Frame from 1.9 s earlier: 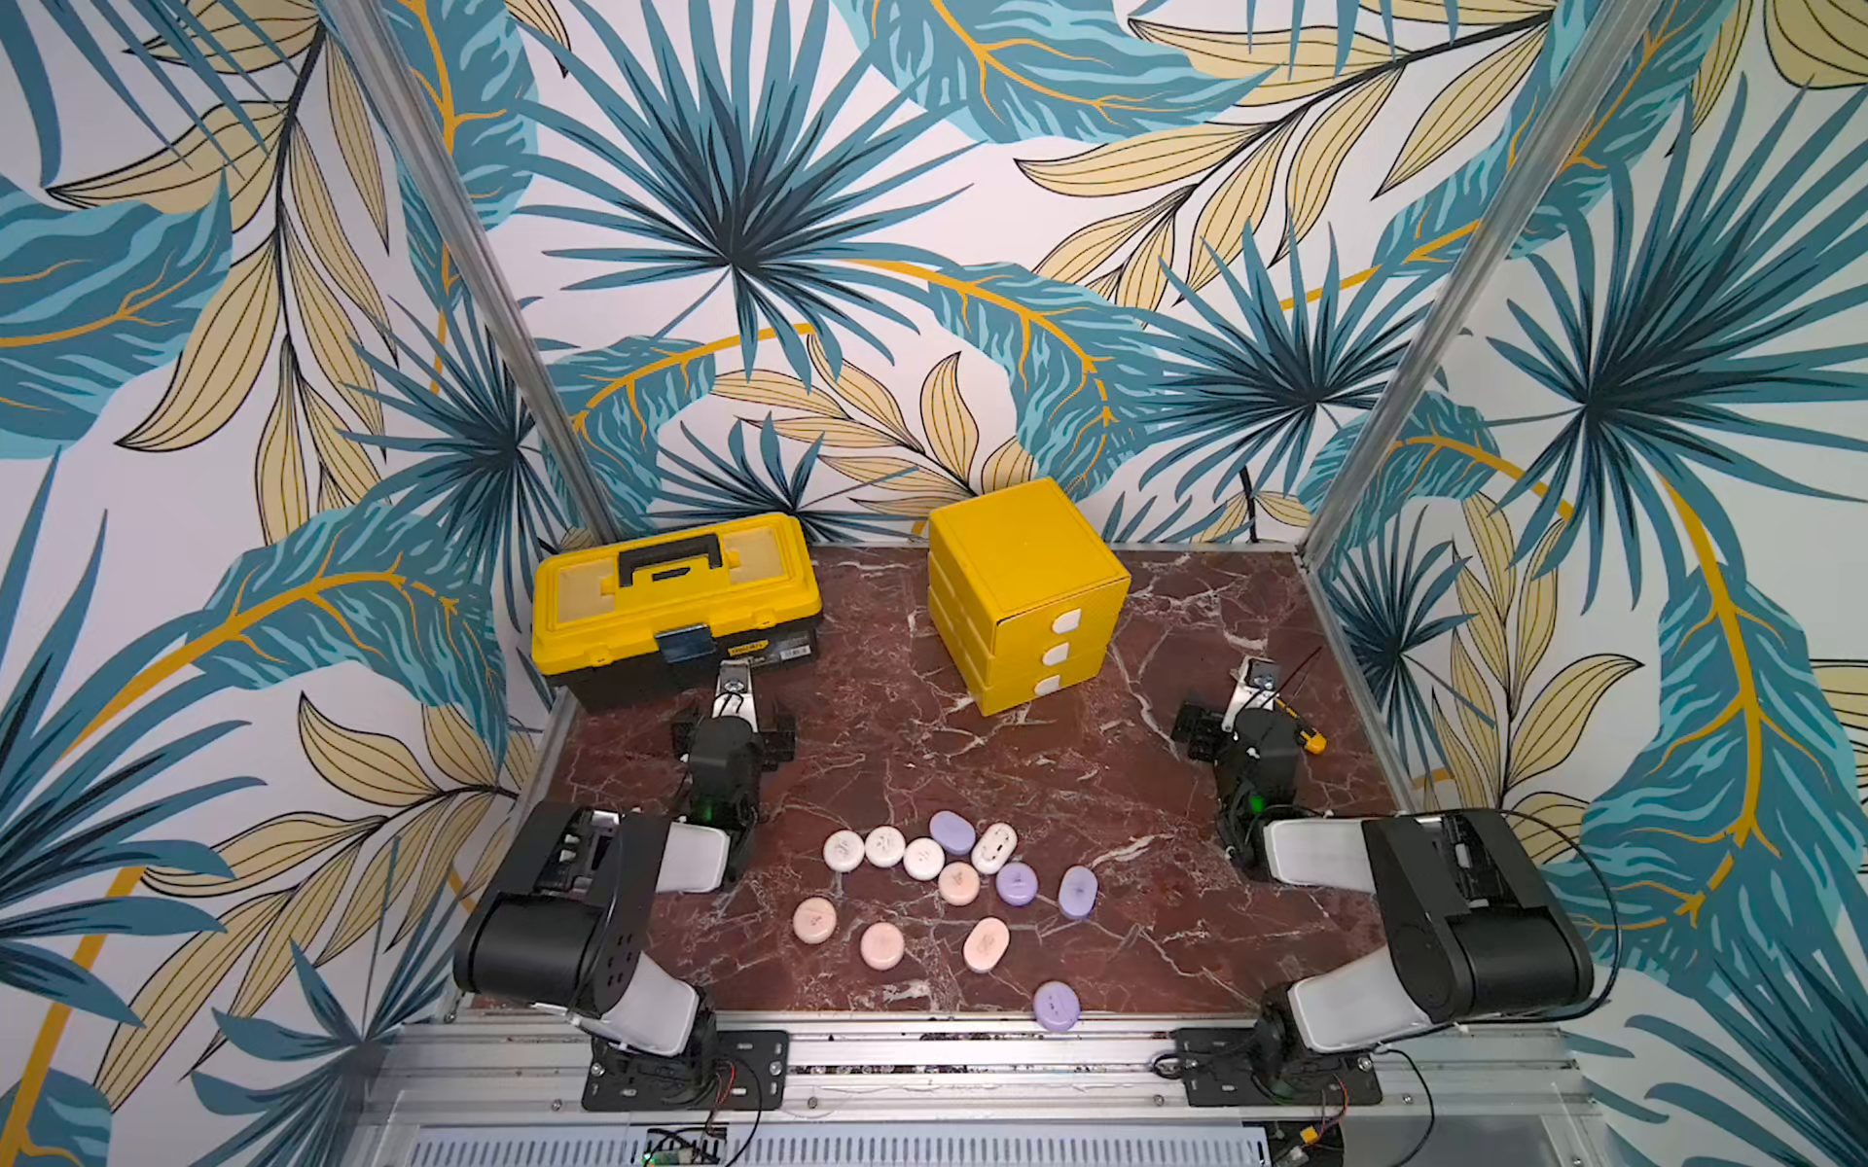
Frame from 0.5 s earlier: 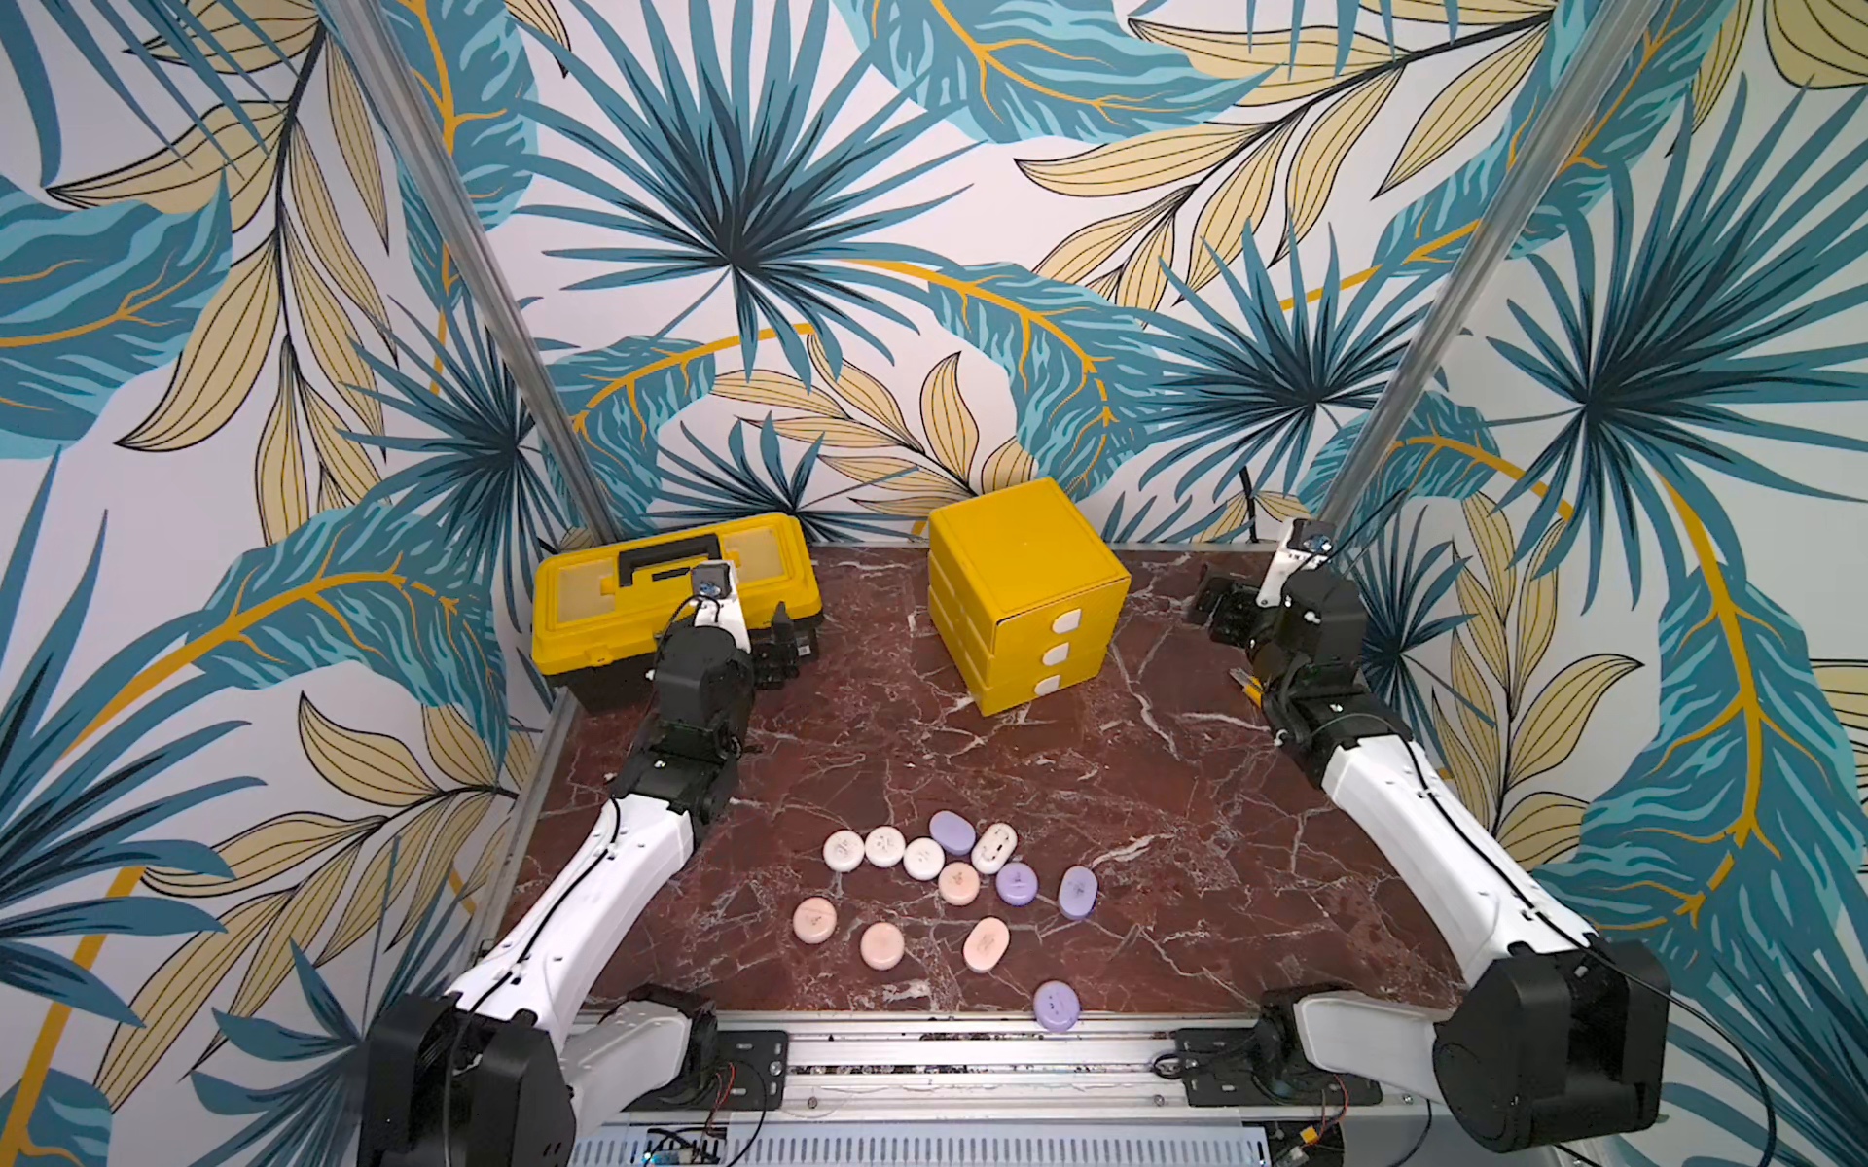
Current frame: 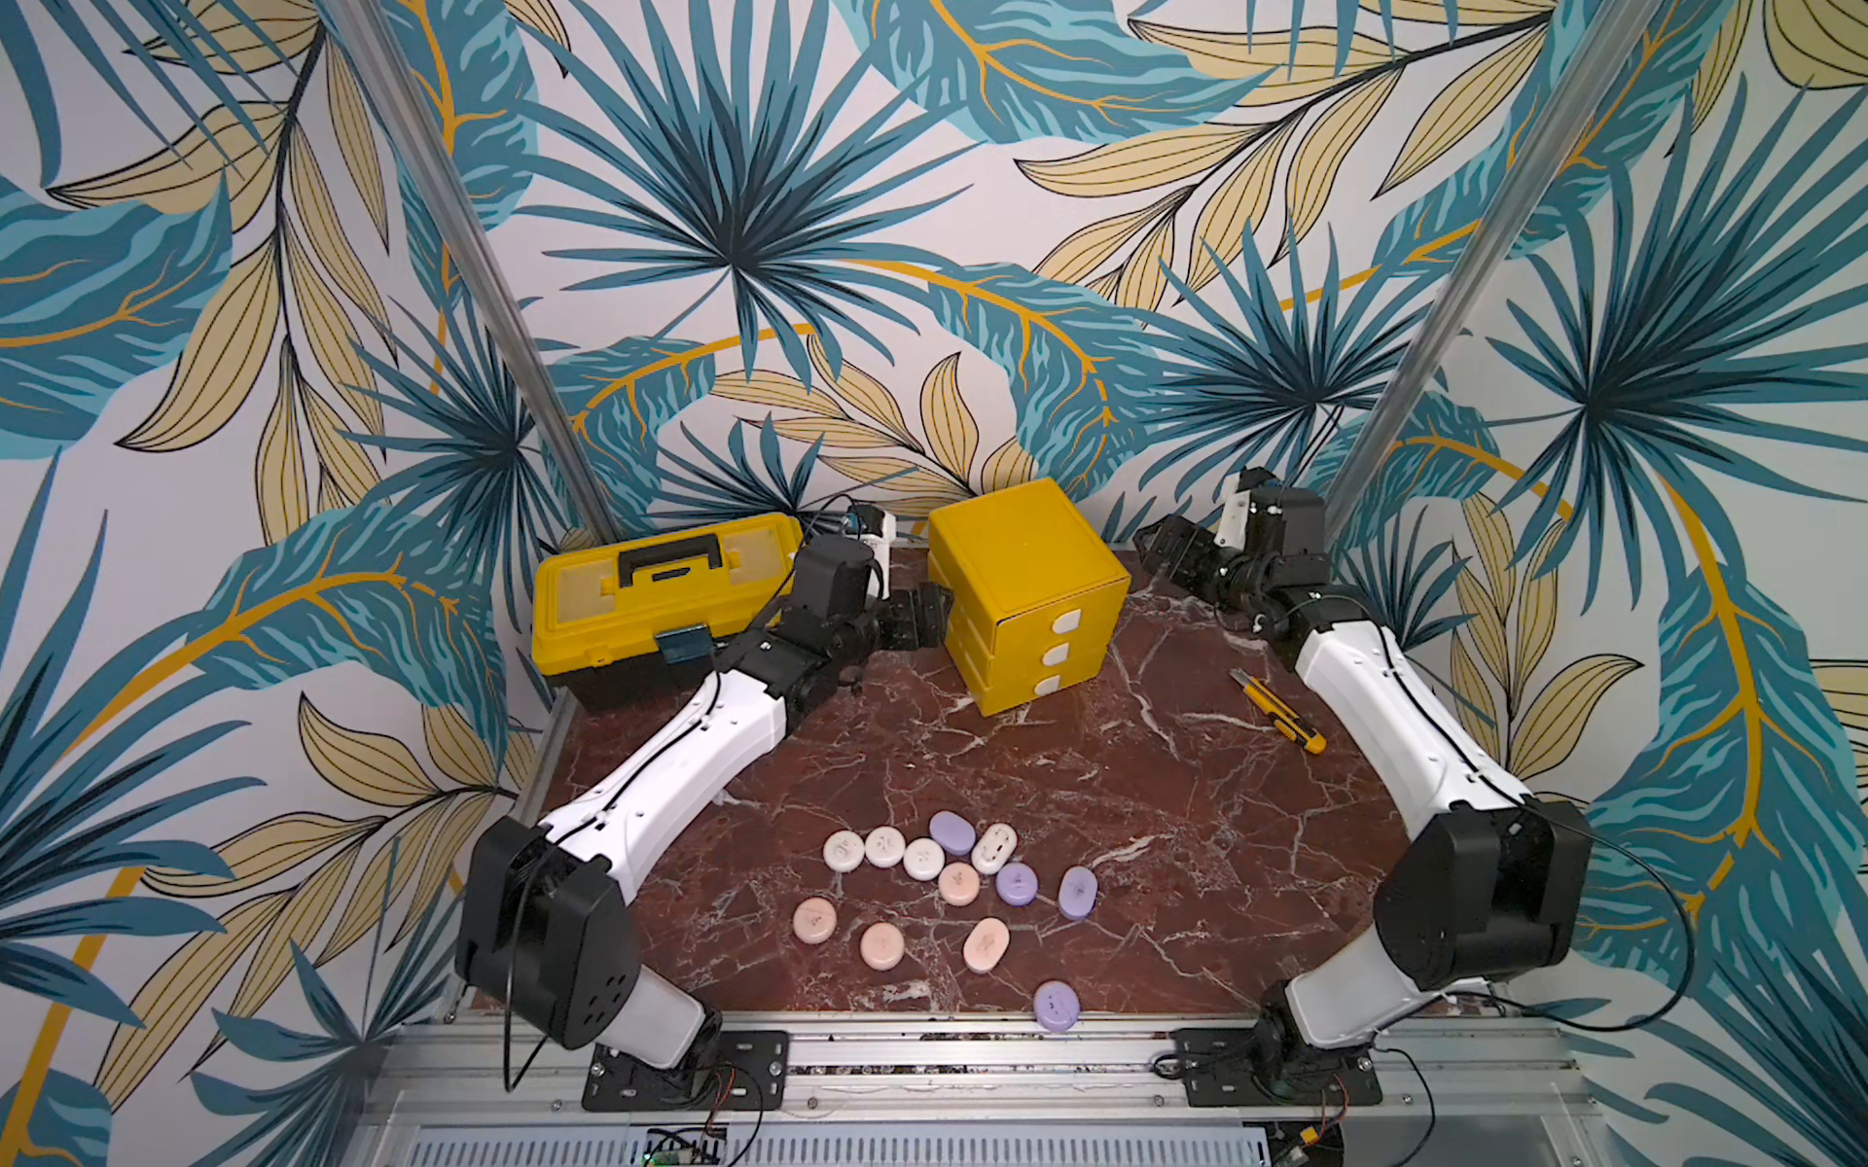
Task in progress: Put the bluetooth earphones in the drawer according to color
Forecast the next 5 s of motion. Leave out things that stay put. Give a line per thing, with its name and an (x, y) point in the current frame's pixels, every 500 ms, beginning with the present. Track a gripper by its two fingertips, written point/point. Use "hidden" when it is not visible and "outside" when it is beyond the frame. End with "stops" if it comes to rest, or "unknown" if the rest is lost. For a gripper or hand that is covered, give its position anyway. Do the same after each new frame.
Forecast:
yellow drawer cabinet: (1027, 595) (1027, 595) (1027, 595) (1010, 600) (990, 617) stops
robot's left gripper: (889, 594)/(952, 593) (953, 595)/(1011, 587) (966, 591)/(1013, 583) (948, 591)/(996, 583) (924, 625)/(976, 617) (927, 642)/(985, 635) stops
robot's right gripper: (1137, 535)/(1191, 563) (1090, 535)/(1130, 566) (1063, 531)/(1099, 552) (1048, 551)/(1080, 562) (1013, 563)/(1046, 570) (1006, 567)/(1041, 574) (1013, 550)/(1072, 554) (1090, 608)/(1140, 629) (1066, 643)/(1079, 672) (1045, 633)/(1050, 661) (1040, 630)/(1041, 658)

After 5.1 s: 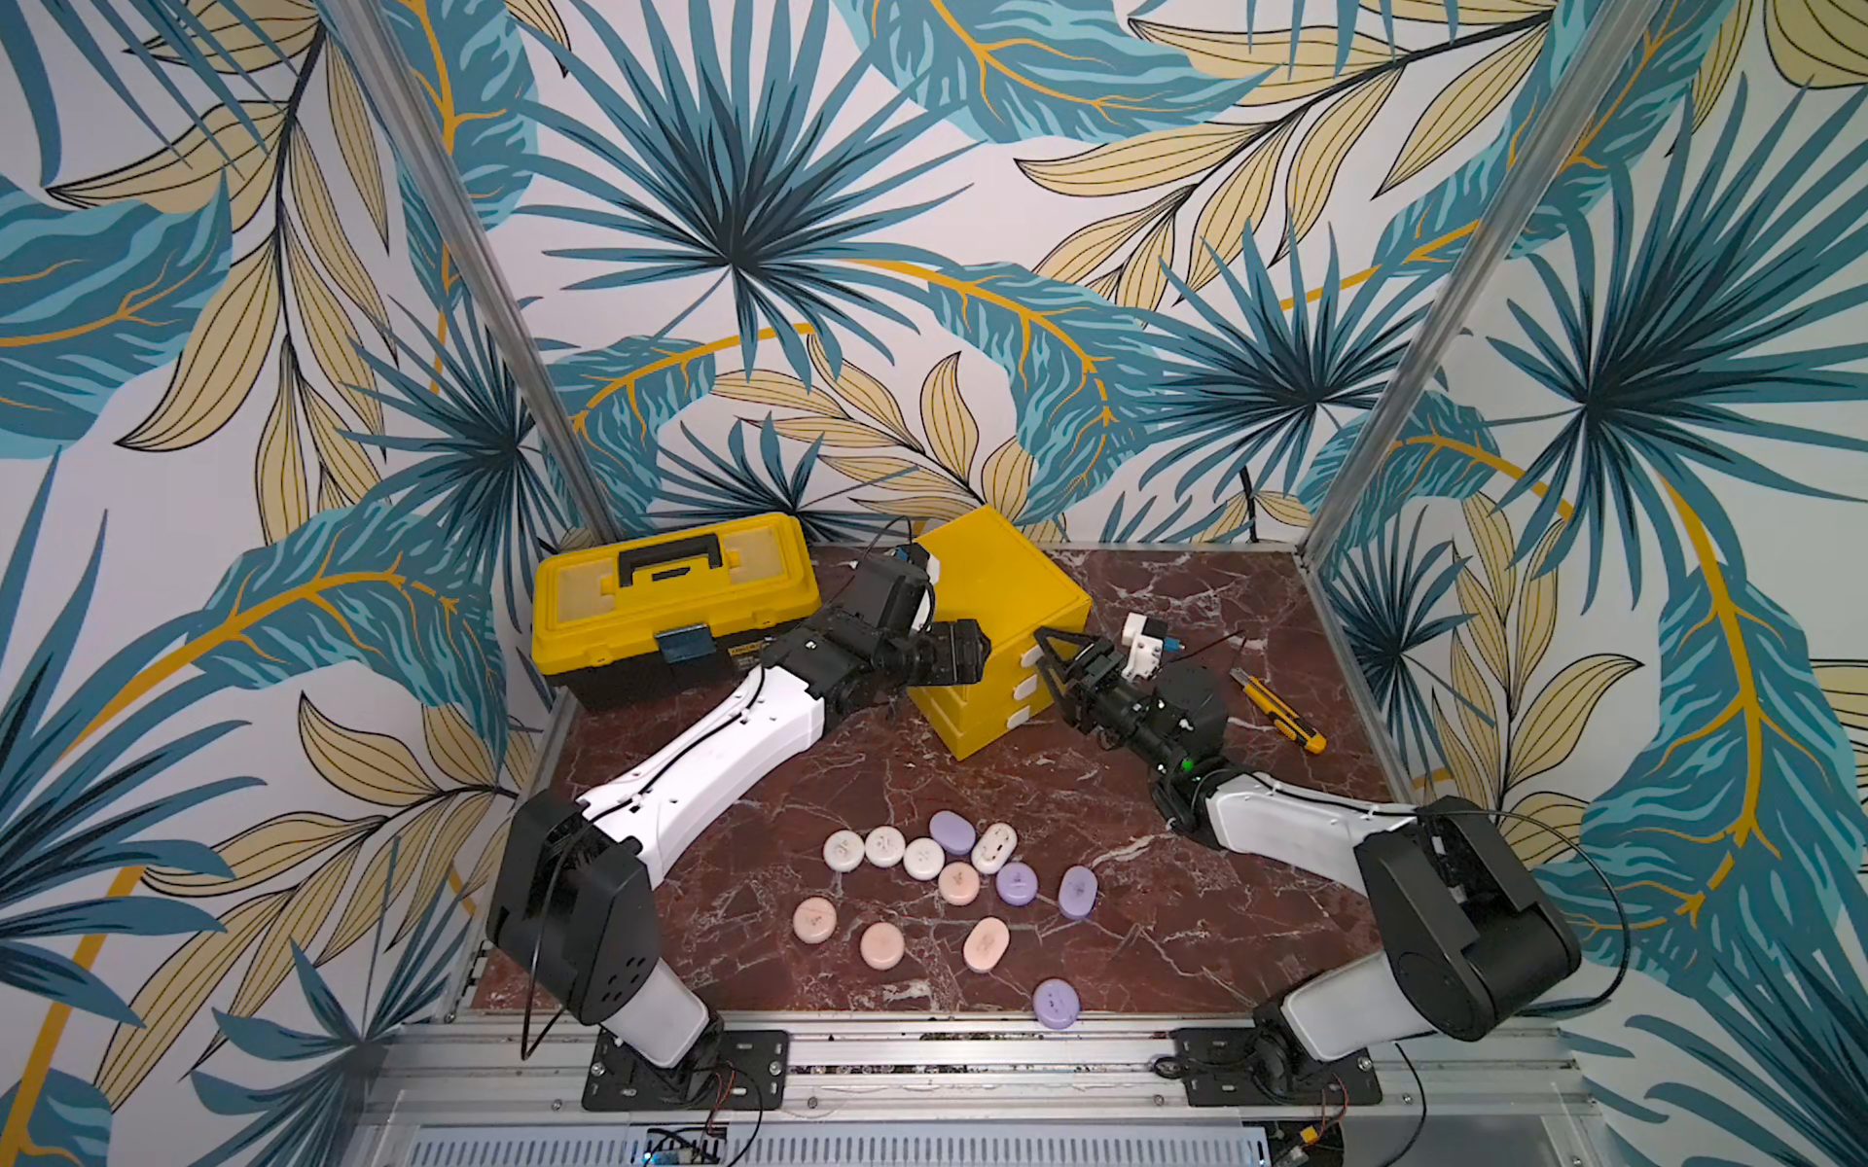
robot's right gripper: (1038, 631)/(1040, 659) (1031, 636)/(1033, 664) (1030, 641)/(1031, 665) (1029, 642)/(1030, 665) (1028, 642)/(1029, 660) (1043, 661)/(1044, 678) (1071, 696)/(1072, 713) (1085, 715)/(1087, 733) (1098, 734)/(1101, 752) (1103, 741)/(1106, 759) (1112, 744)/(1116, 761)

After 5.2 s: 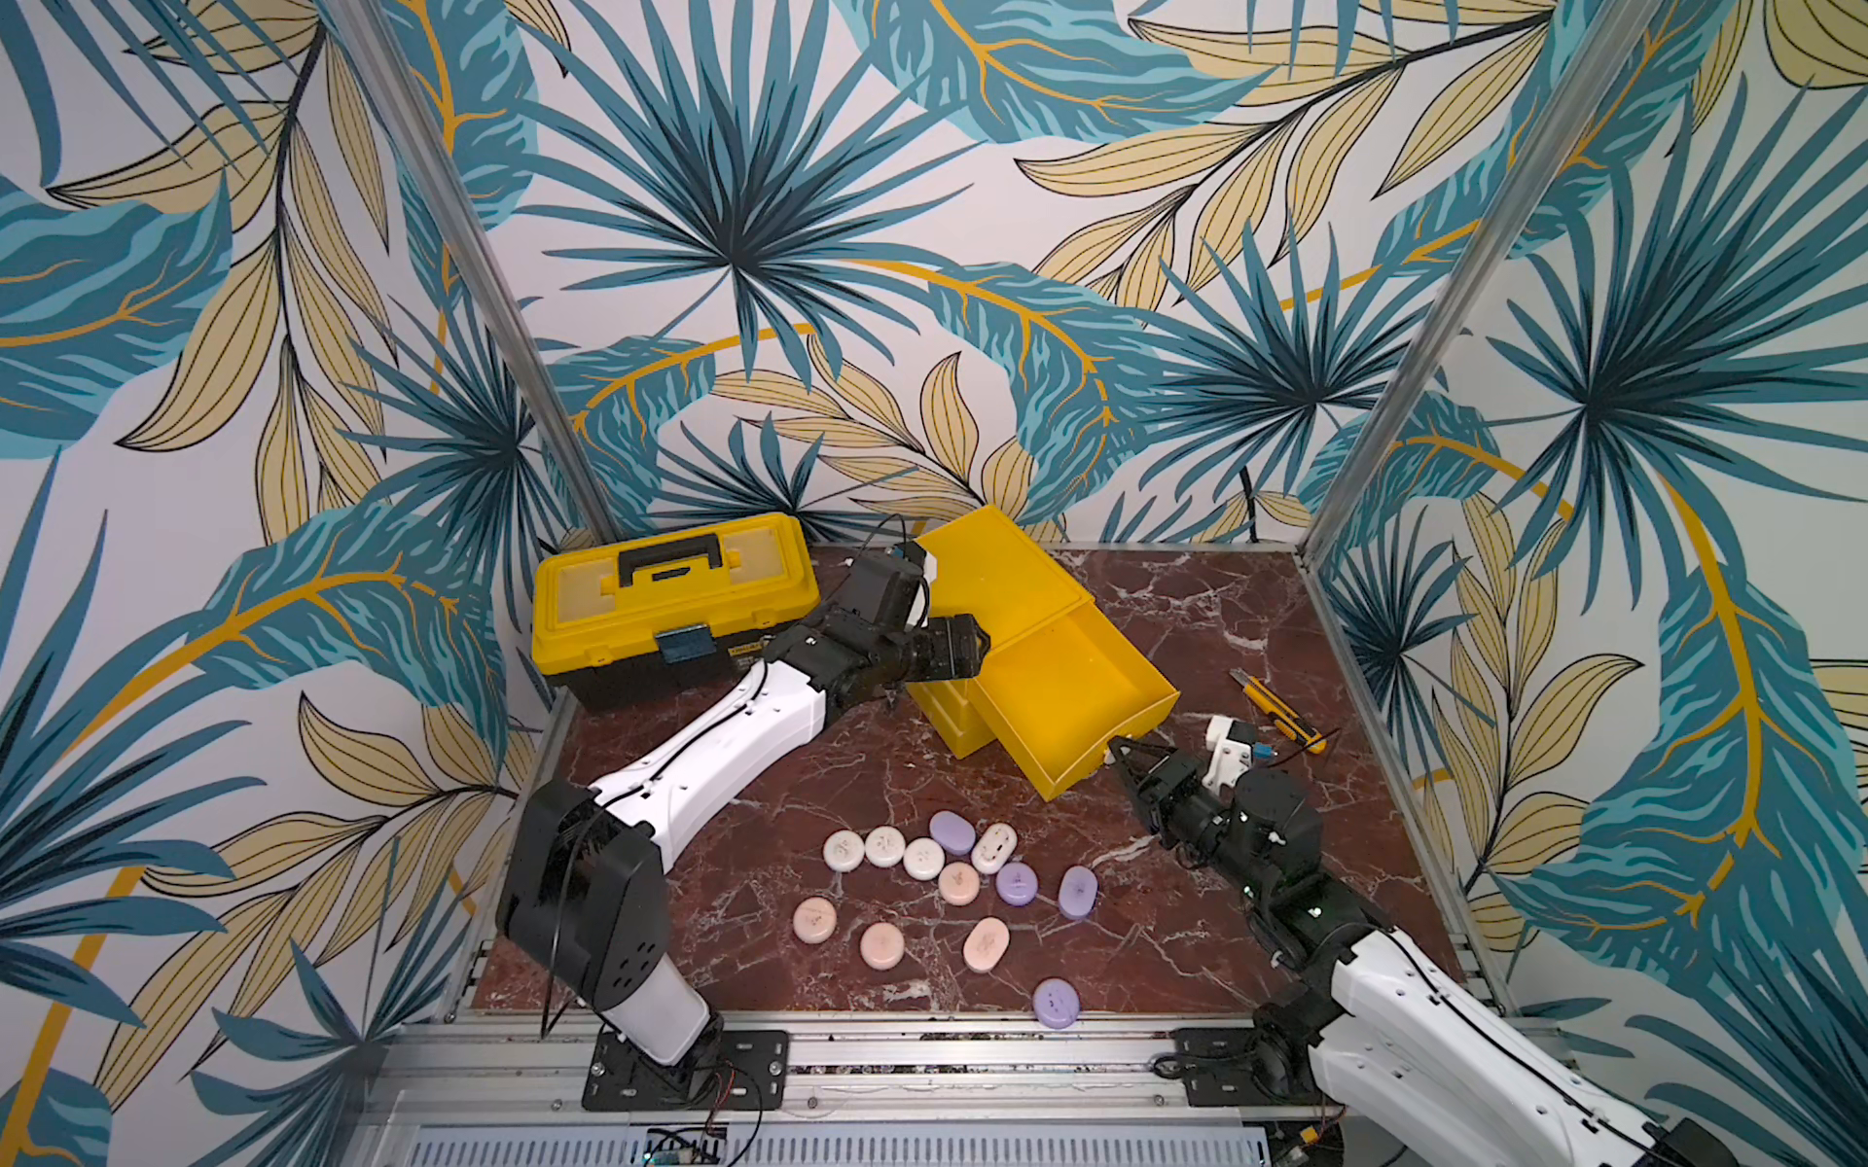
robot's left gripper: (931, 648)/(986, 642) (931, 648)/(986, 641) (930, 648)/(987, 641) (870, 630)/(945, 628) (778, 741)/(859, 746) (780, 835)/(856, 840) (801, 856)/(863, 858) stops
robot's right gripper: (1112, 743)/(1117, 760) (1113, 745)/(1124, 776) (1129, 764)/(1144, 800) (1140, 780)/(1161, 815) (1151, 781)/(1180, 813) stops

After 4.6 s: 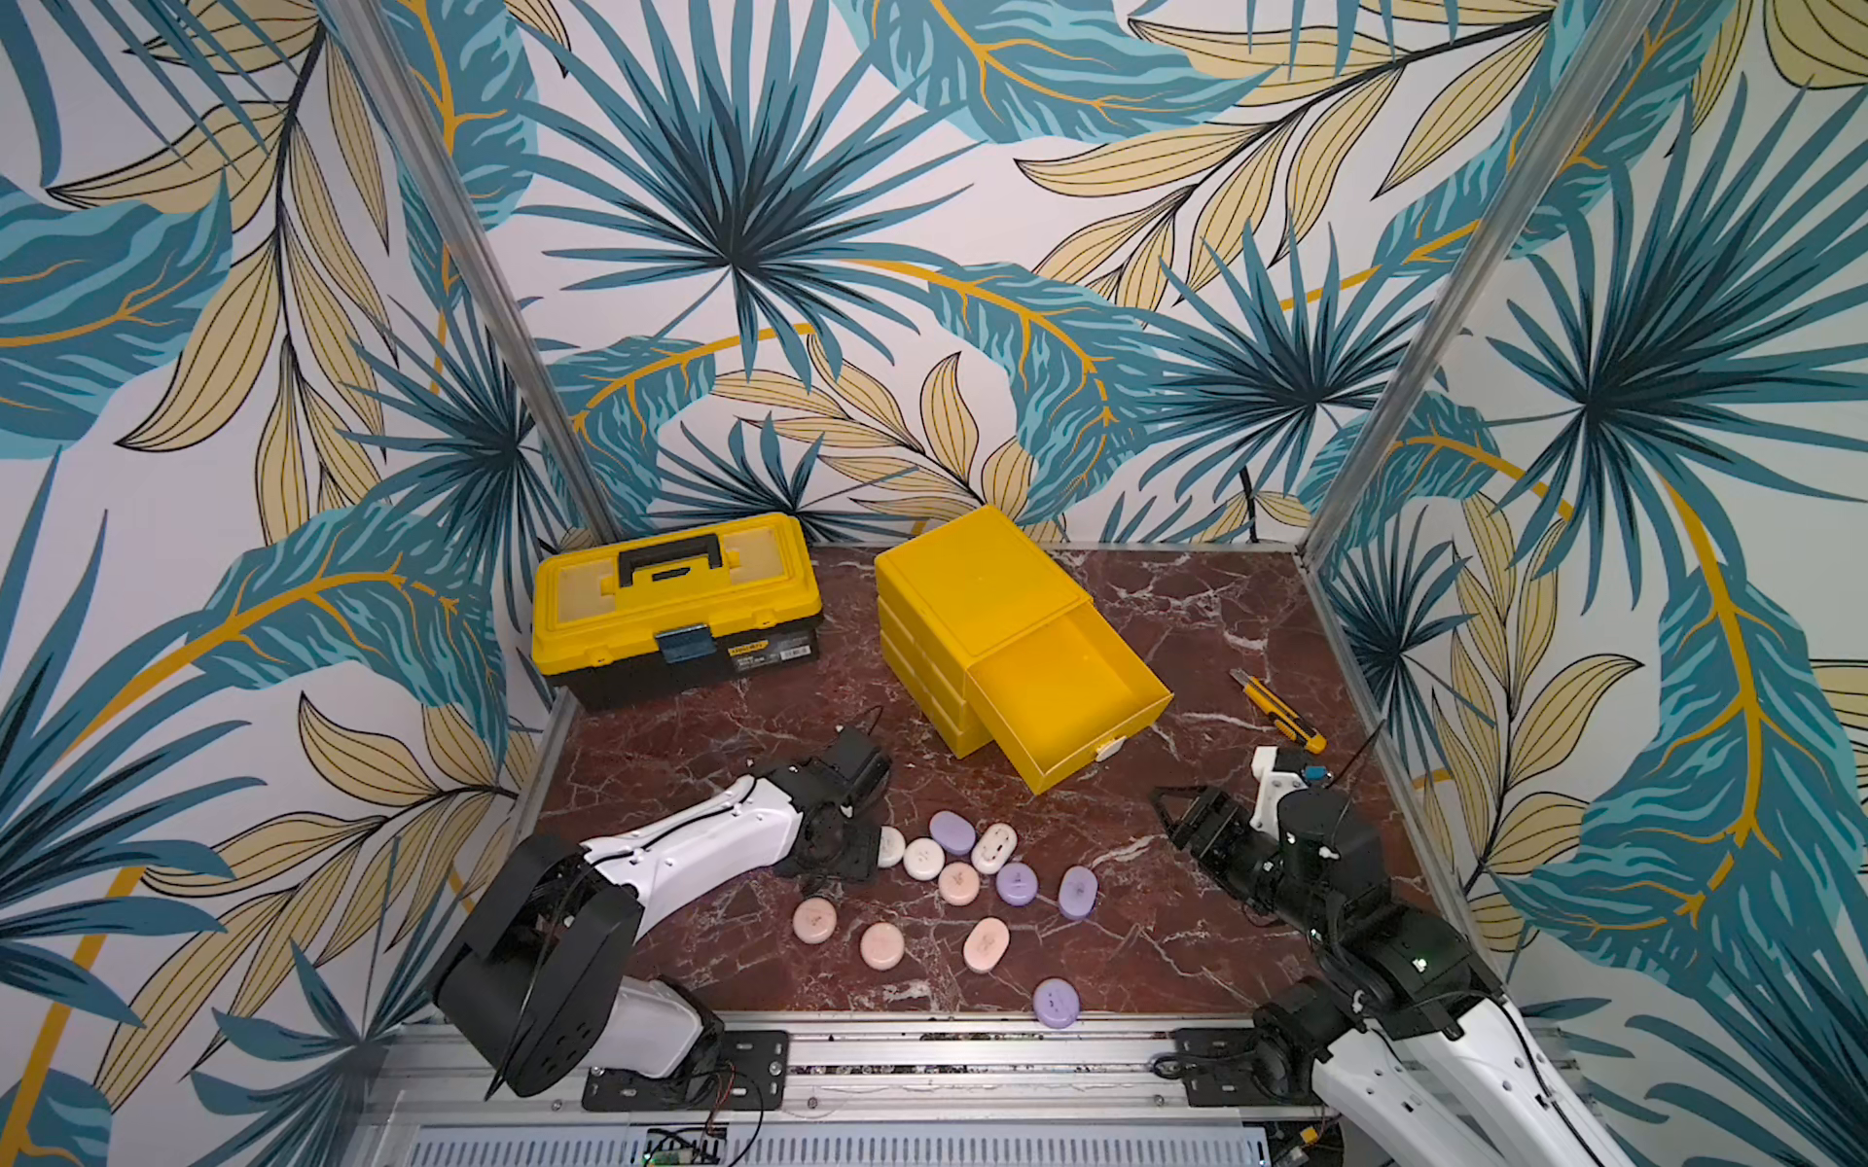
robot's left gripper: (809, 862)/(864, 865) (813, 863)/(863, 867) (822, 857)/(861, 861) (829, 853)/(868, 859) (899, 742)/(942, 756) (1038, 680)/(1079, 700) (1075, 666)/(1113, 686) (1061, 675)/(1097, 694) (1062, 678)/(1099, 696) (1059, 666)/(1109, 693) (992, 605)/(1064, 642)
robot's right gripper: (1152, 792)/(1185, 824) (1150, 792)/(1184, 824) (1151, 792)/(1184, 824) (1158, 790)/(1191, 822) (1184, 795)/(1217, 828) (1206, 803)/(1239, 838) stops

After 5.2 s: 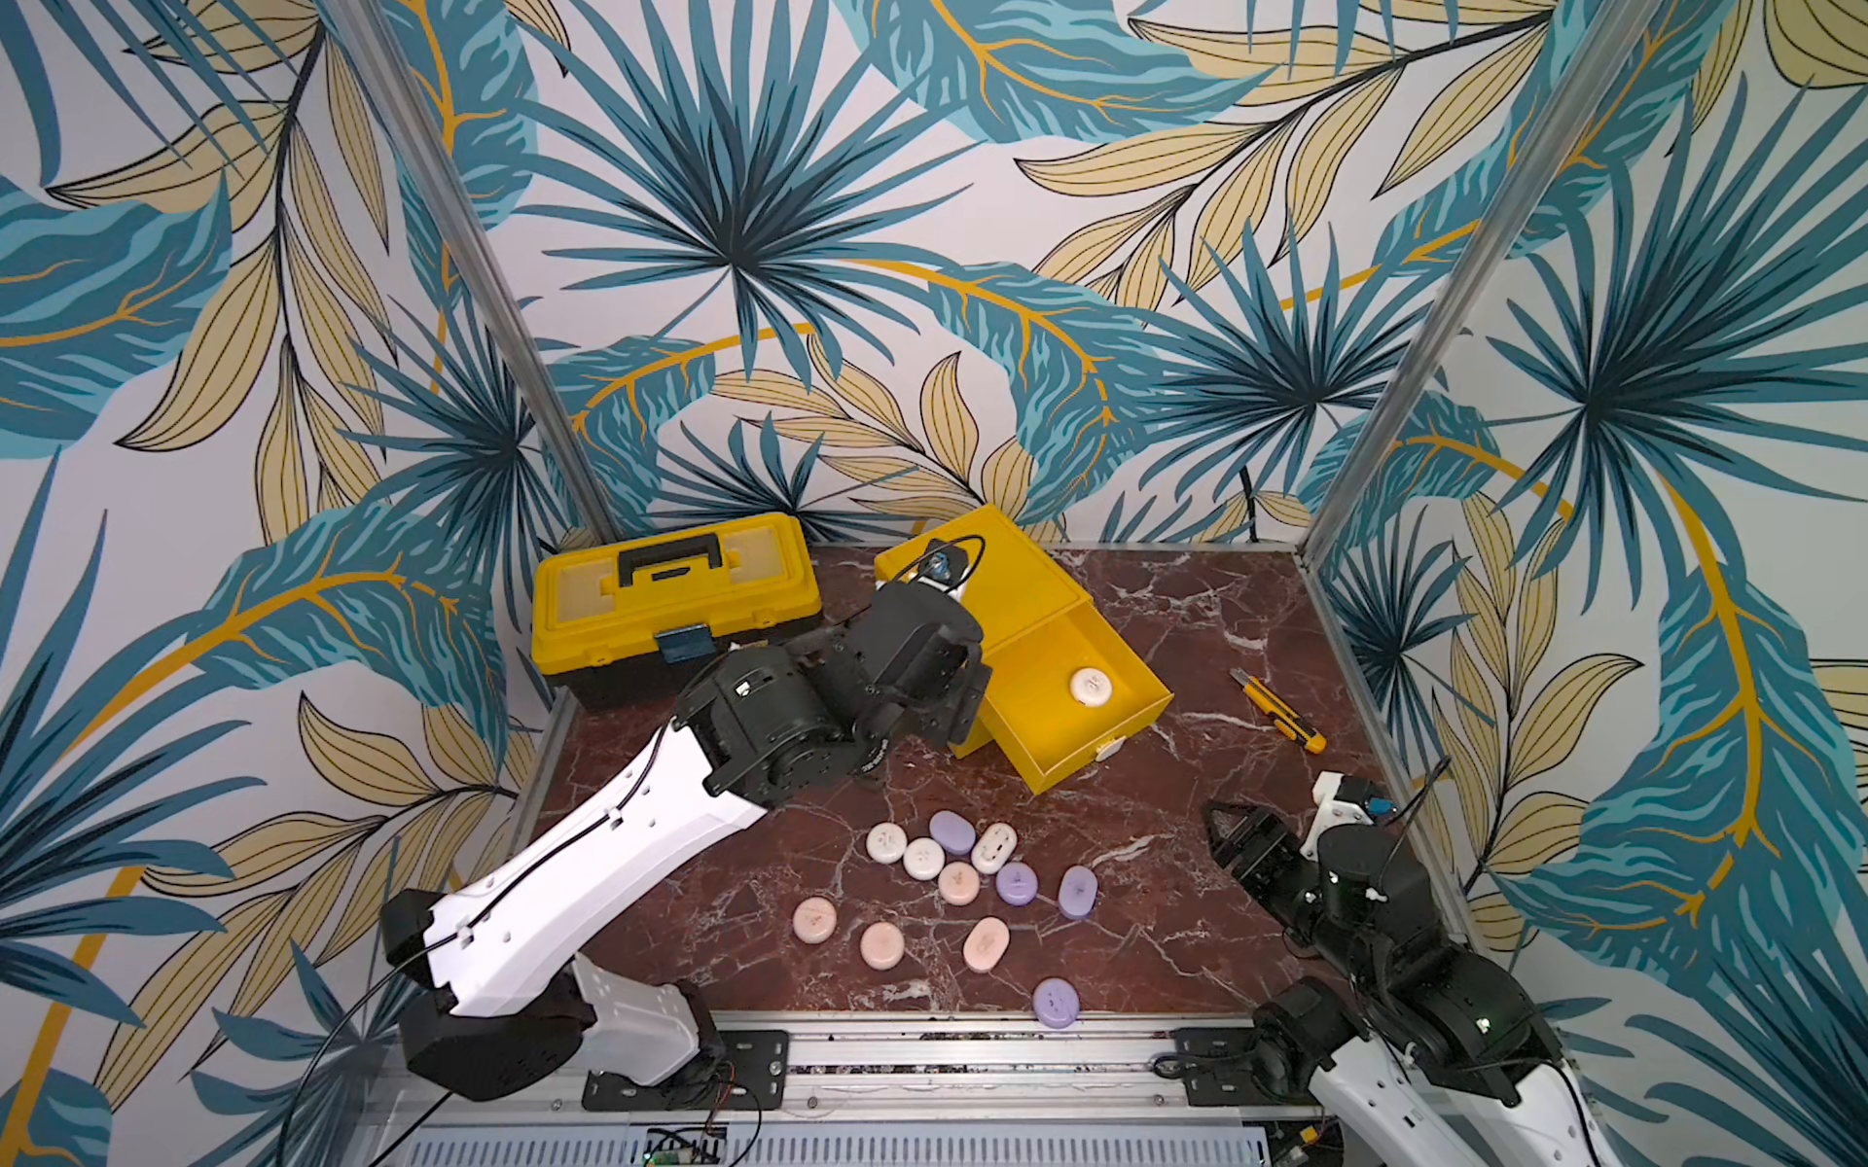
robot's left gripper: (893, 641)/(970, 672) (845, 787)/(910, 804) (861, 819)/(921, 830) (852, 827)/(911, 836) (854, 836)/(905, 844) (864, 841)/(906, 847) (865, 842)/(904, 848) (852, 830)/(892, 836) (877, 728)/(922, 740) (995, 665)/(1038, 685) (1045, 664)/(1084, 686)

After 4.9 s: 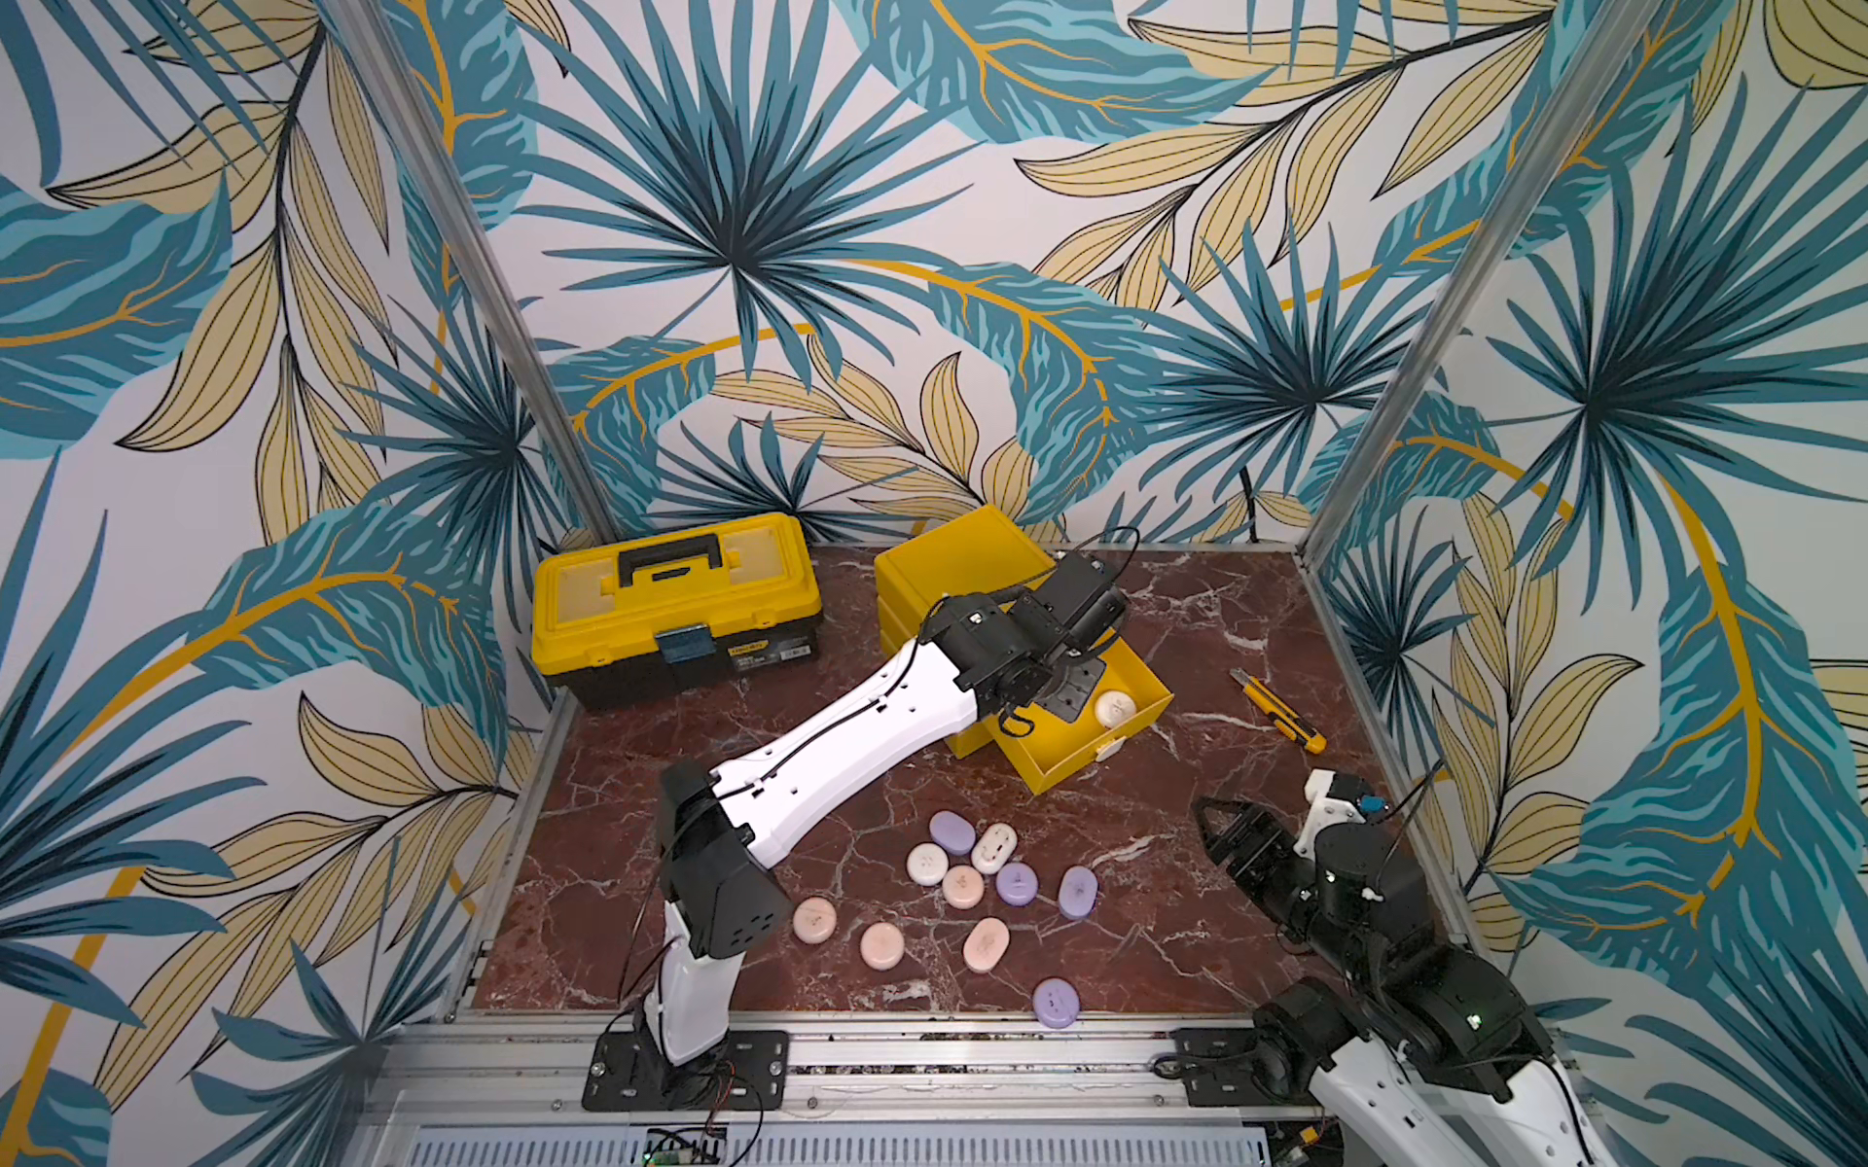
robot's left gripper: (1041, 659)/(1081, 681) (1043, 687)/(1080, 711) (1045, 693)/(1080, 717) (1038, 696)/(1073, 721) (1030, 691)/(1073, 722) (1026, 613)/(1084, 647) (882, 719)/(947, 746) (865, 821)/(926, 837) (893, 844)/(950, 856) (894, 846)/(948, 857) (891, 858)/(942, 869)

